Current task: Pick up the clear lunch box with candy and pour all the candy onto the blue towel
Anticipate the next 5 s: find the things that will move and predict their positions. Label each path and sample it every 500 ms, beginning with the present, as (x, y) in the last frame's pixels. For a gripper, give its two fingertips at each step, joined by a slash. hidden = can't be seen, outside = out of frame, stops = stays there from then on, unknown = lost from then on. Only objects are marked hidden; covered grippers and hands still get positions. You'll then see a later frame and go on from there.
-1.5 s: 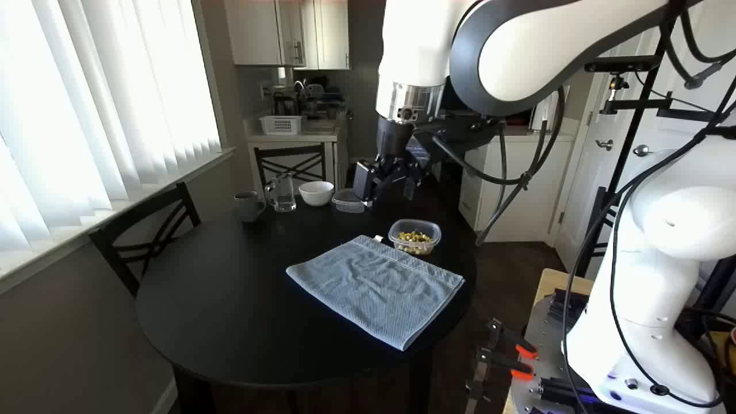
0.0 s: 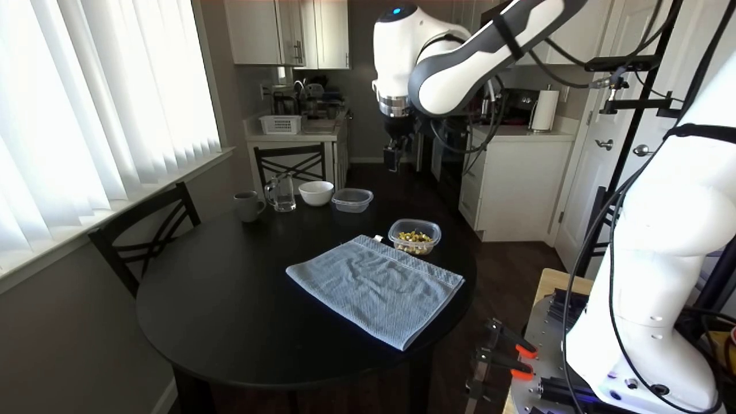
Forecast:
black robot gripper: (392, 171)/(390, 164) (409, 204)/(404, 194) (418, 225)/(413, 214) (413, 231)/(414, 219) (409, 236)/(415, 224) (410, 238)/(417, 227) (409, 241)/(419, 231) (405, 246)/(418, 239) (406, 248)/(417, 243) (409, 245)/(413, 243) (407, 241)/(410, 239)

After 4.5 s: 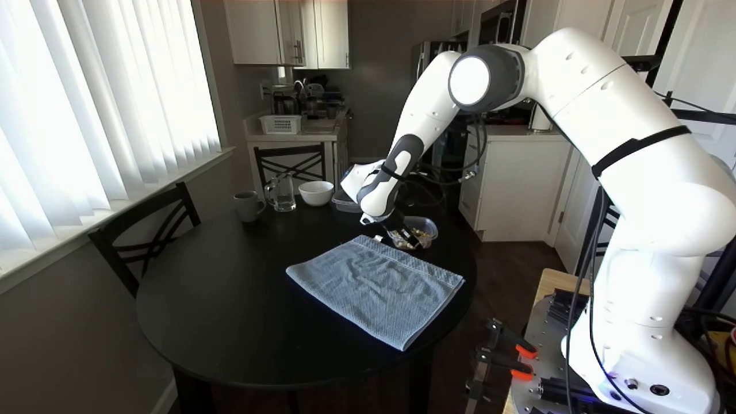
clear plastic lunch box: (413, 233) (405, 229) (398, 228) (391, 228) (384, 229) (386, 231) (389, 233) (390, 219) (389, 208) (385, 206) hidden
gold and silver wrapped candy: (413, 239) (405, 235) (398, 235) (392, 235) (385, 236) (385, 238) (386, 240) (380, 241) (373, 245) (369, 251) hidden
black robot gripper: (409, 245)/(413, 243) (407, 241)/(410, 239) (404, 238)/(407, 236) (401, 236)/(404, 234) (398, 234)/(402, 231) (398, 230)/(401, 227) (398, 225)/(400, 223) (398, 215)/(400, 212) (394, 205)/(396, 202) (380, 200)/(382, 197) (371, 197)/(374, 194)

